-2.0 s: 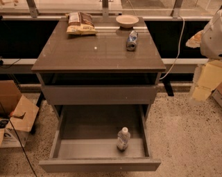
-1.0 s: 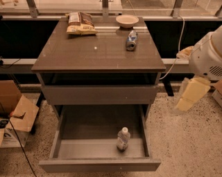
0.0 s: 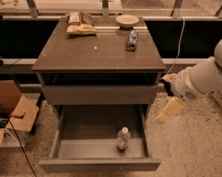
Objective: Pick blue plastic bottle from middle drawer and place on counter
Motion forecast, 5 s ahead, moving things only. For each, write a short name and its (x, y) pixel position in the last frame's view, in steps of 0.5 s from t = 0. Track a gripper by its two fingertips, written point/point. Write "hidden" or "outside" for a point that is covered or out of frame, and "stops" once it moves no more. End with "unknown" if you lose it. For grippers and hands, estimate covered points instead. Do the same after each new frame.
clear plastic bottle with white cap: (123, 139) (123, 139) (123, 139) (123, 139) (123, 139) (123, 139) (123, 139) (123, 139) (123, 139) (122, 140) (118, 139)
robot gripper with yellow fingers: (158, 122)/(162, 78) (148, 126)/(156, 87) (139, 131)/(150, 94) (130, 139)/(144, 105) (126, 142)/(141, 112) (123, 145)/(139, 117) (118, 147)/(136, 122) (116, 147)/(133, 125) (115, 148)/(130, 129) (116, 143)/(124, 133) (115, 139)/(120, 134)

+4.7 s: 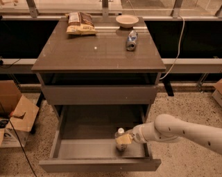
clear plastic bottle with white cap: (121, 140) (117, 139) (118, 135) (123, 127) (132, 116) (147, 93) (153, 84) (156, 84) (156, 86) (155, 84) (151, 74)
robot gripper with yellow fingers: (116, 141)/(121, 134) (115, 138)/(119, 133) (116, 134)/(120, 130) (122, 127)/(126, 122) (133, 117)/(136, 111) (148, 95)/(152, 86) (156, 85)/(159, 74) (161, 84)/(163, 72) (161, 86)/(163, 74) (160, 83)/(162, 71) (156, 74)/(158, 61)

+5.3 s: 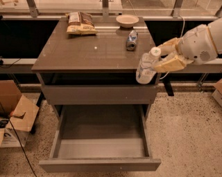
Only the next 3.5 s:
clear plastic bottle with white cap: (147, 67) (138, 53) (130, 45) (126, 44) (120, 41) (107, 45) (91, 57) (85, 65)
robot gripper with yellow fingers: (152, 67)/(155, 53) (142, 55)/(145, 40) (133, 48)/(137, 34) (127, 47)/(132, 35) (122, 49)/(128, 37) (119, 51)/(124, 43) (117, 59)/(127, 40) (115, 65)/(131, 34)

